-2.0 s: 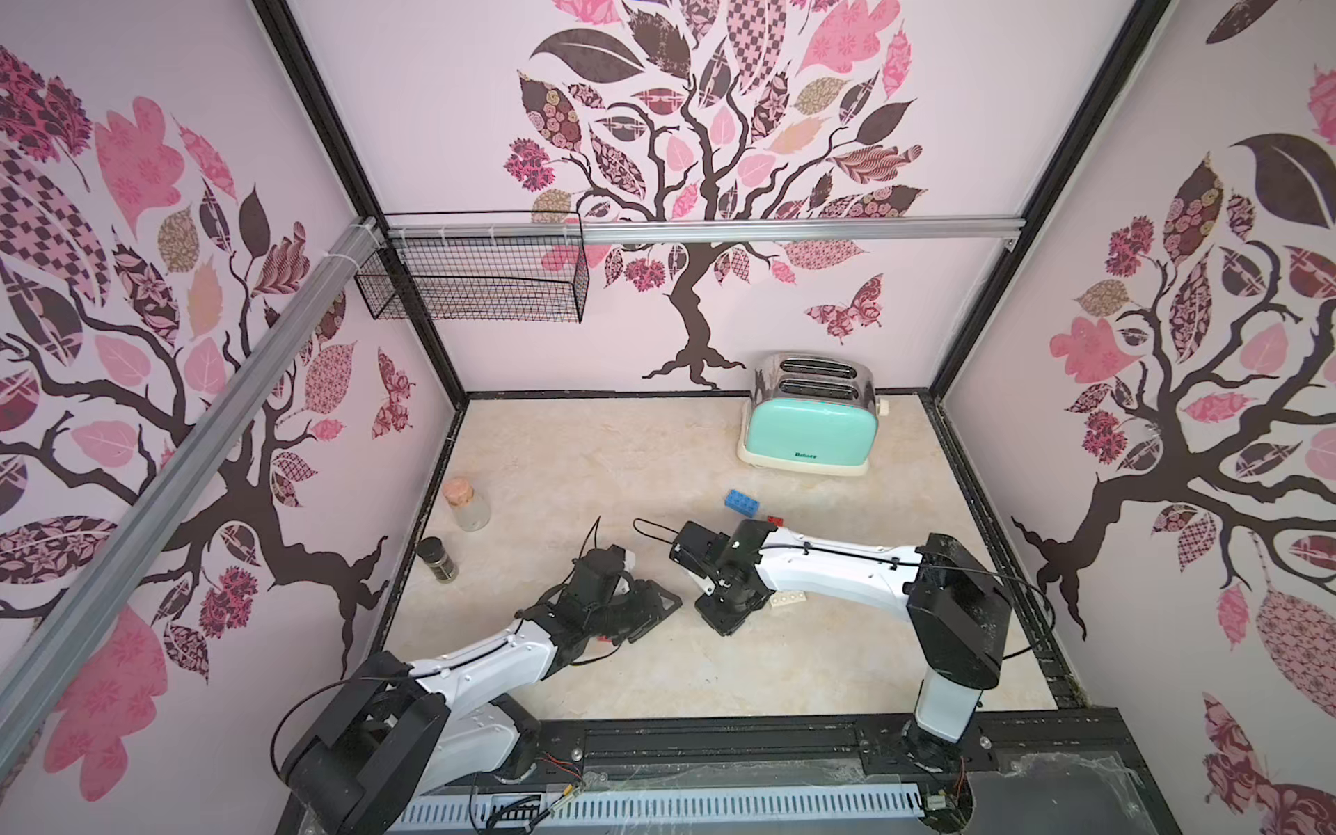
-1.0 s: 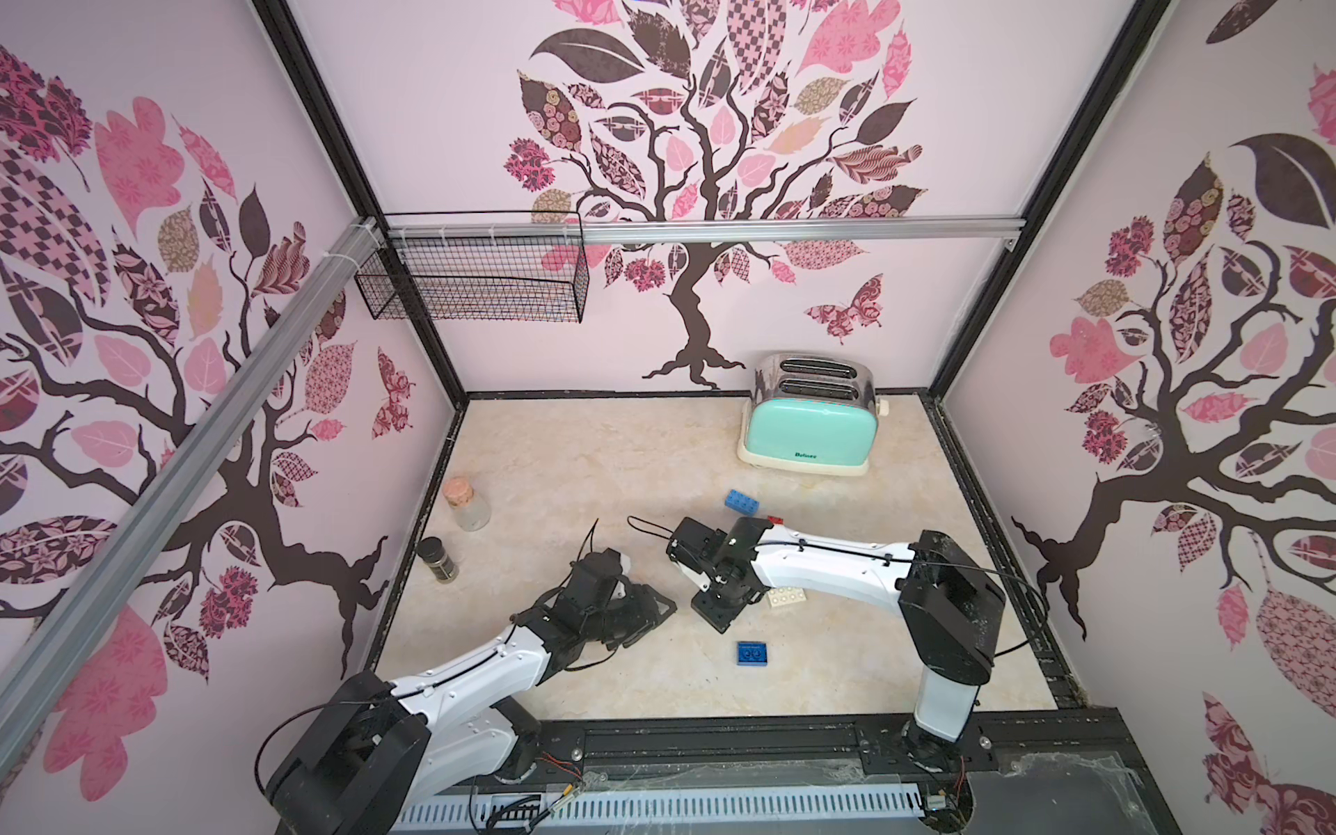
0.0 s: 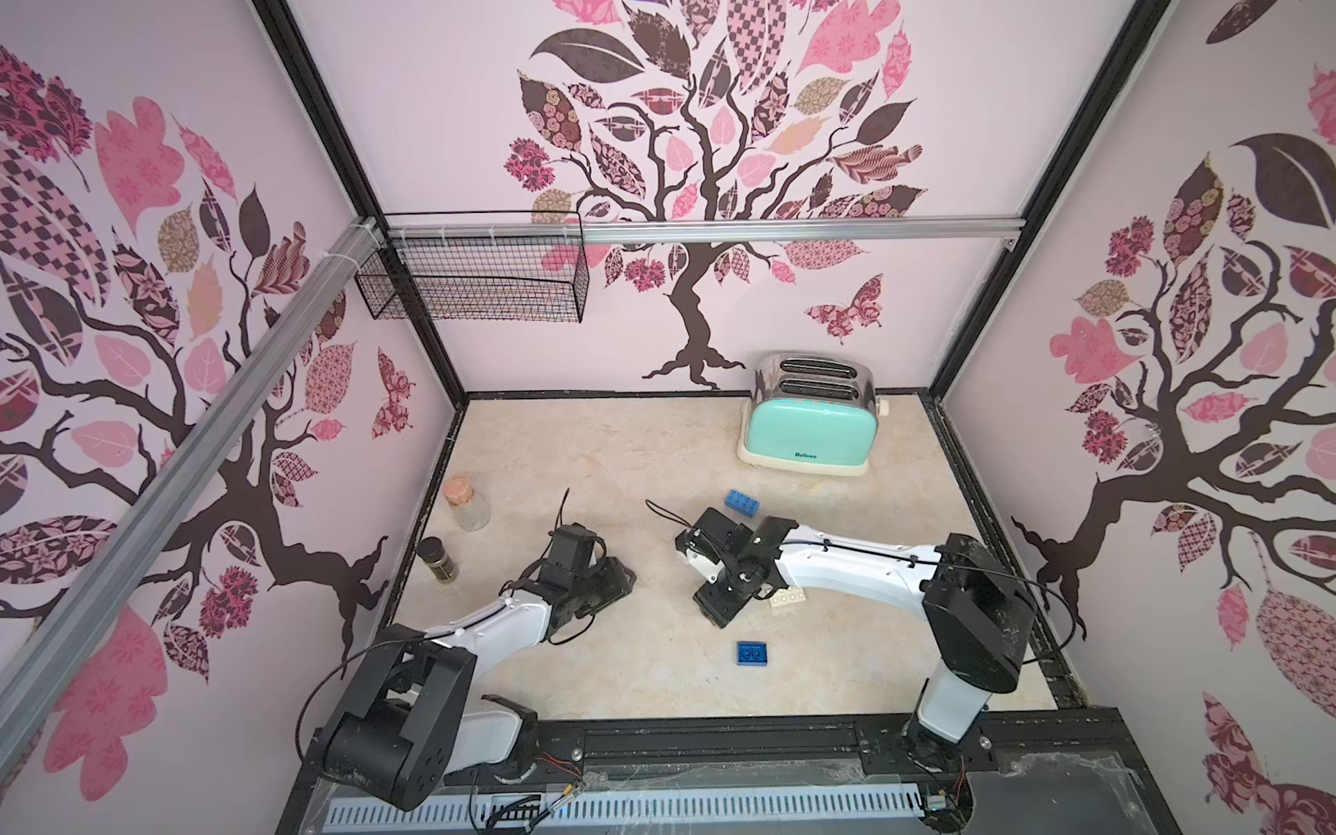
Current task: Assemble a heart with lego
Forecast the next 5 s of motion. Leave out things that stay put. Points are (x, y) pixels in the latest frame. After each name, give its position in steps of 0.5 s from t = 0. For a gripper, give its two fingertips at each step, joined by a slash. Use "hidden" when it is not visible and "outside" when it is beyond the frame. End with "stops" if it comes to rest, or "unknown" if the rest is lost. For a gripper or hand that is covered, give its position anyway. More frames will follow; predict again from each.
dark blue square lego brick: (751, 653) (751, 653) (751, 653) (751, 653) (751, 653) (750, 649) (742, 629) (735, 610) (704, 572) stops
left gripper: (637, 576)/(626, 591) (629, 576)/(621, 593) (616, 574)/(606, 591) (620, 579)/(607, 596) (629, 582)/(616, 599) (632, 581)/(619, 597) (637, 571)/(627, 585) (643, 562)/(635, 574) (672, 553)/(670, 564) (687, 553)/(685, 568) (694, 549)/(691, 563)
right gripper: (701, 605)/(722, 626) (700, 618)/(728, 635) (696, 627)/(732, 635) (711, 638)/(751, 645) (742, 660)/(783, 670) (746, 658)/(780, 666) (741, 629)/(758, 645) (735, 599)/(735, 624) (706, 562)/(706, 584) stops

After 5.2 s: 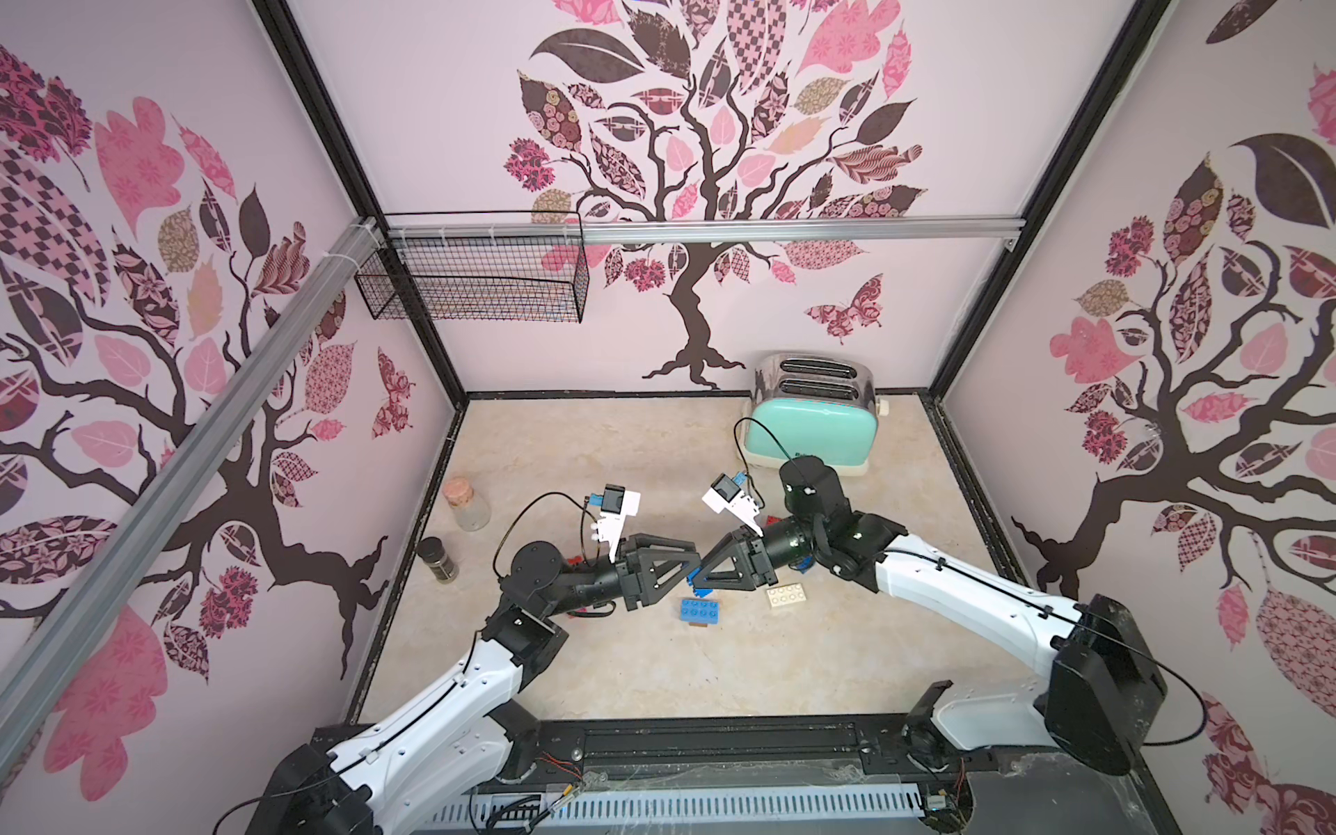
dark blue square lego brick: (699, 578) (697, 574) (697, 574) (697, 575) (697, 576) (693, 572) (679, 569) (667, 575) (666, 576) hidden hidden
left gripper: (697, 547)/(693, 562) (699, 557)/(693, 574) (697, 557)/(693, 572) (696, 553)/(693, 565) (695, 551)/(693, 562) (693, 549)/(689, 561) (684, 550)/(672, 564) (678, 557)/(653, 573) (665, 552)/(636, 572) (622, 546)/(604, 566) (606, 546)/(590, 568)
right gripper: (697, 568)/(697, 584) (695, 564)/(695, 582) (695, 564)/(695, 582) (695, 565)/(695, 582) (695, 566)/(695, 583) (702, 559)/(700, 577) (724, 552)/(735, 575) (743, 561)/(774, 594) (722, 569)/(747, 599) (669, 568)/(688, 595) (647, 569)/(662, 594)

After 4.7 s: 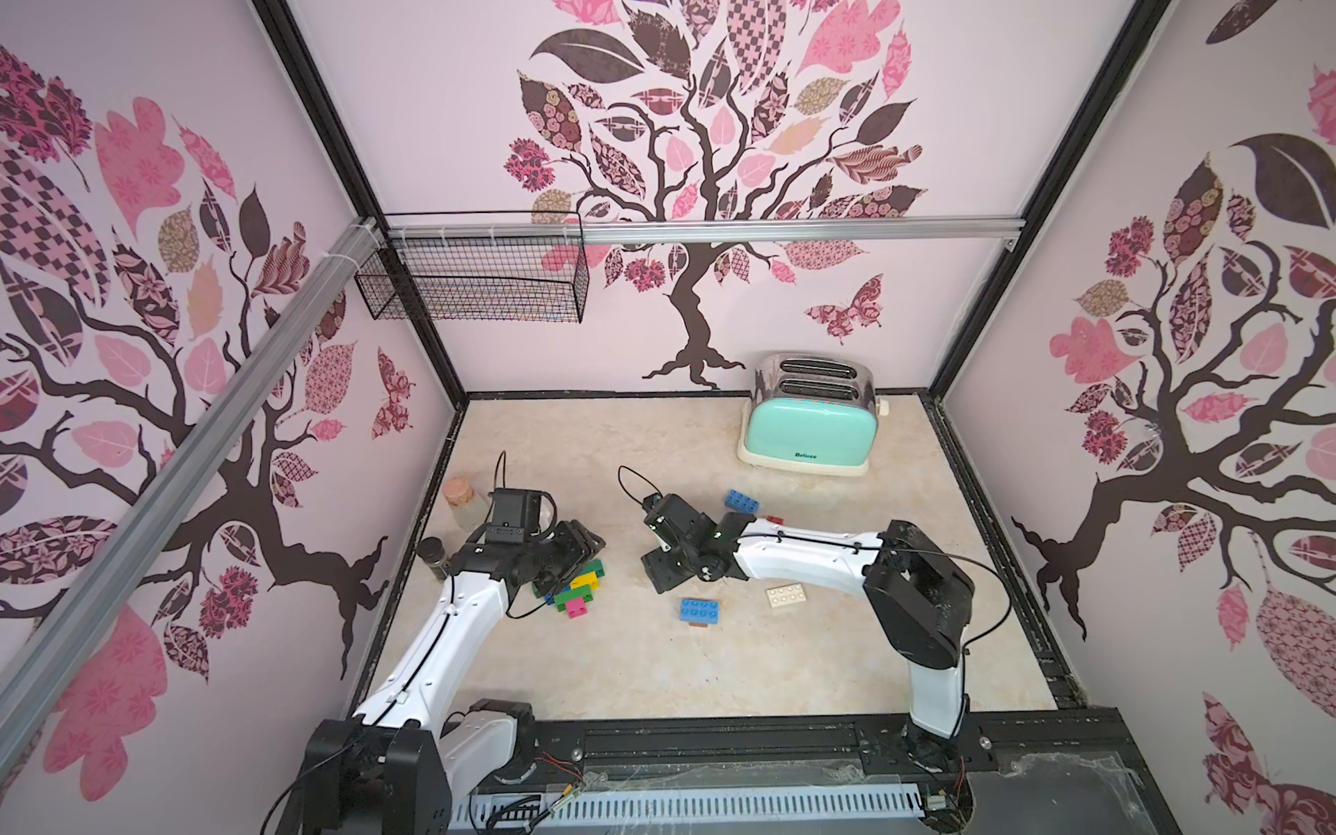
left gripper: (605, 543)/(591, 564) (607, 548)/(589, 570) (619, 558)/(600, 581) (648, 574)/(627, 597) (679, 591)/(656, 612) (686, 596)/(667, 616) (694, 600)/(678, 619) stops
right gripper: (647, 568)/(664, 593) (647, 569)/(661, 594) (660, 573)/(670, 597) (691, 580)/(696, 602) (718, 589)/(718, 610) (715, 592)/(716, 612) stops

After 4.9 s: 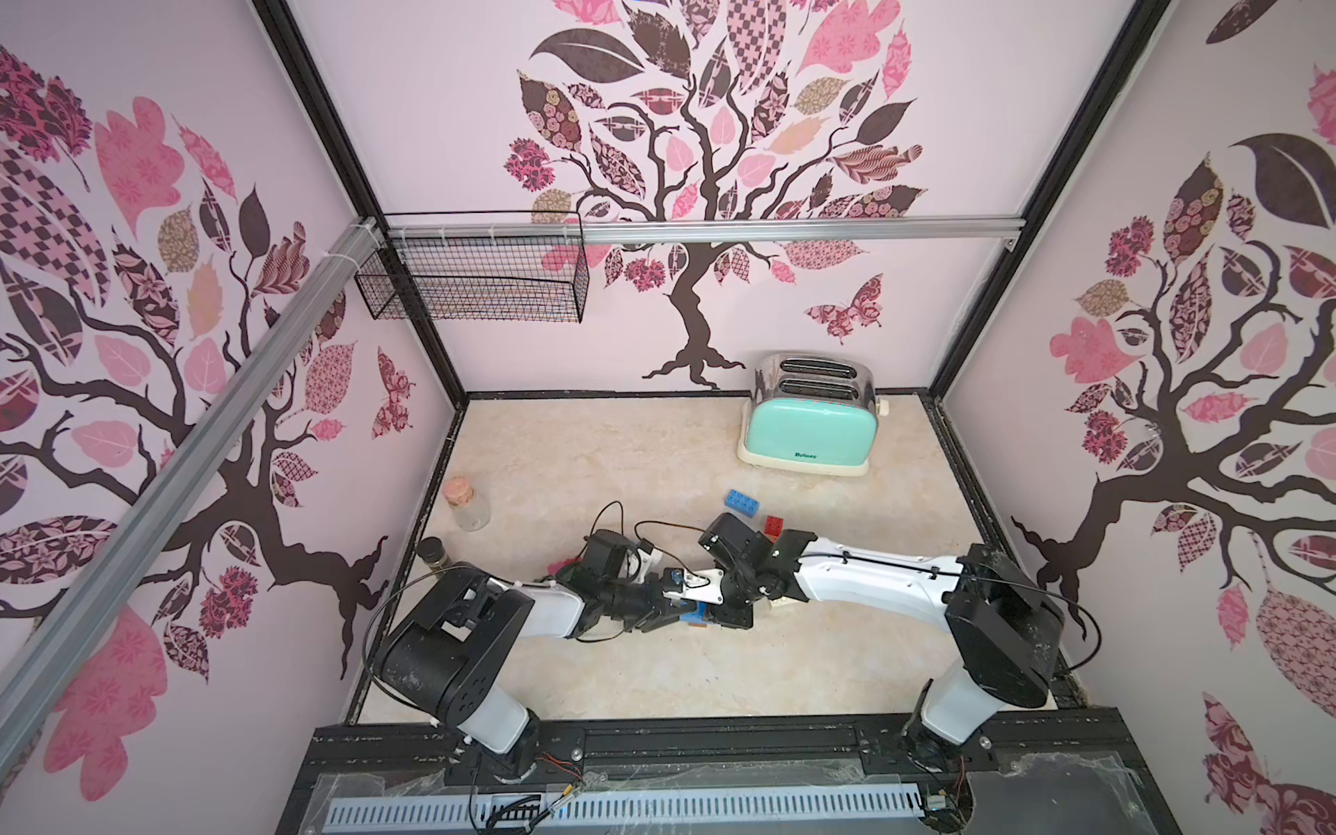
left gripper: (695, 603)/(678, 620) (693, 603)/(678, 620) (693, 603)/(678, 620) (693, 603)/(678, 620) (693, 603)/(678, 620) (690, 590)/(675, 613) (679, 578)/(659, 598) (675, 580)/(653, 599) stops
right gripper: (710, 601)/(714, 622) (706, 595)/(708, 618) (707, 596)/(709, 619) (707, 597)/(709, 620) (708, 599)/(710, 622) (714, 604)/(711, 634) (736, 565)/(759, 597) (747, 549)/(769, 576) (750, 549)/(767, 573) (746, 559)/(763, 586) (743, 557)/(761, 584)

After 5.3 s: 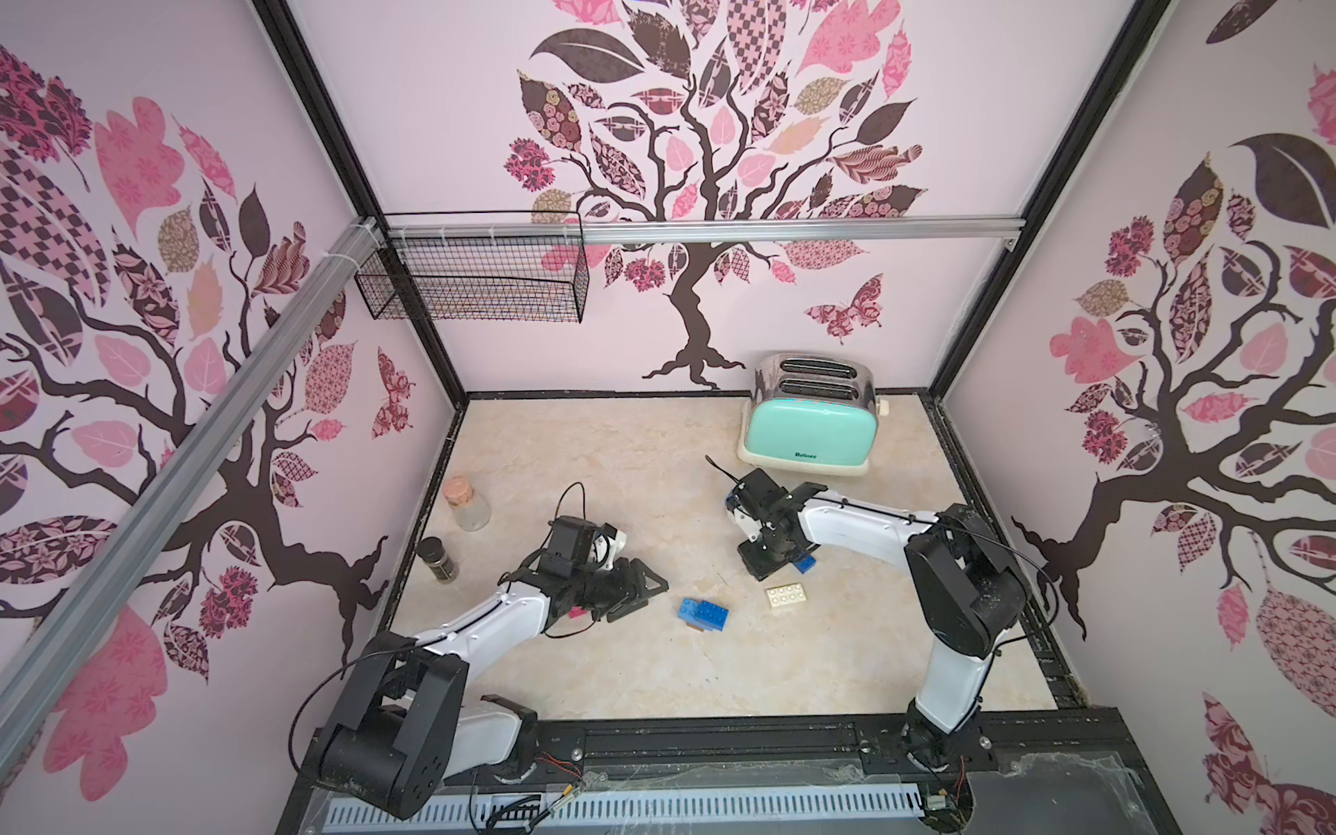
left gripper: (668, 582)/(647, 603) (664, 582)/(643, 601) (635, 569)/(616, 592) (628, 572)/(609, 597) (628, 574)/(609, 597) (628, 574)/(609, 597) (628, 575)/(609, 598) stops
right gripper: (741, 553)/(760, 580) (741, 553)/(760, 580) (712, 551)/(732, 576) (666, 587)/(691, 610) (676, 599)/(701, 620) (674, 609)/(701, 629) (673, 617)/(704, 636) (688, 603)/(717, 625) (711, 579)/(737, 605) (732, 576)/(754, 603) (751, 587)/(768, 612)

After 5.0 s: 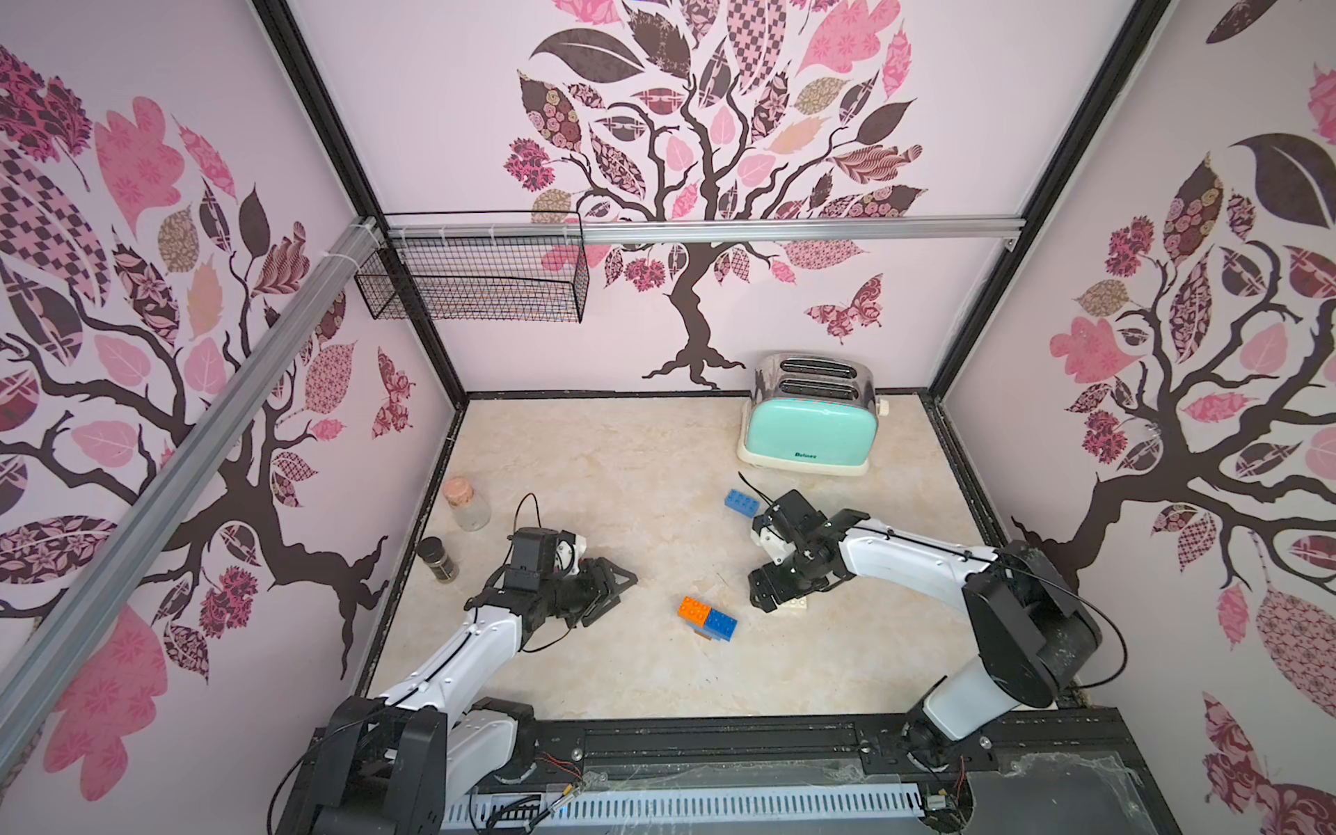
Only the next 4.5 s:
white lego brick: (789, 601) (789, 610) (788, 612) (785, 612) (783, 613) (782, 614) hidden (735, 620) stops
left gripper: (637, 576)/(620, 599) (640, 577)/(621, 599) (641, 578)/(622, 600) (641, 578)/(622, 601) (644, 580)/(625, 603) (645, 580)/(626, 603) (660, 588)/(640, 610) (686, 600)/(668, 619) (698, 605)/(682, 622) (699, 607)/(681, 622)
right gripper: (751, 587)/(768, 612) (759, 598)/(776, 621) (758, 598)/(777, 621) (760, 599)/(782, 622) (758, 599)/(781, 620) (756, 599)/(779, 620) (749, 584)/(772, 605) (730, 597)/(758, 617) (715, 614)/(747, 634) (708, 615)/(738, 635)

